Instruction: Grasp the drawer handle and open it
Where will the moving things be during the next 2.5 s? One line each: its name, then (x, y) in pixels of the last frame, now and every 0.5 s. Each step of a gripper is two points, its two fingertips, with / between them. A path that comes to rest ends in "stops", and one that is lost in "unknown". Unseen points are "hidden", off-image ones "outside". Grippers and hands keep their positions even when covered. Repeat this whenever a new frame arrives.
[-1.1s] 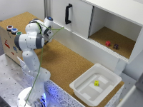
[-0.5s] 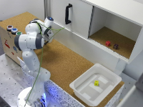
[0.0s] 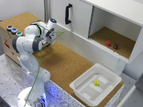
wooden drawer with black handle: (33, 38) (37, 41) (40, 44) stops
gripper: (47, 42)/(46, 41) (52, 45)/(50, 44) (57, 49)/(55, 47) (59, 50)/(55, 46) (58, 46)/(53, 41) (57, 44)/(52, 39)

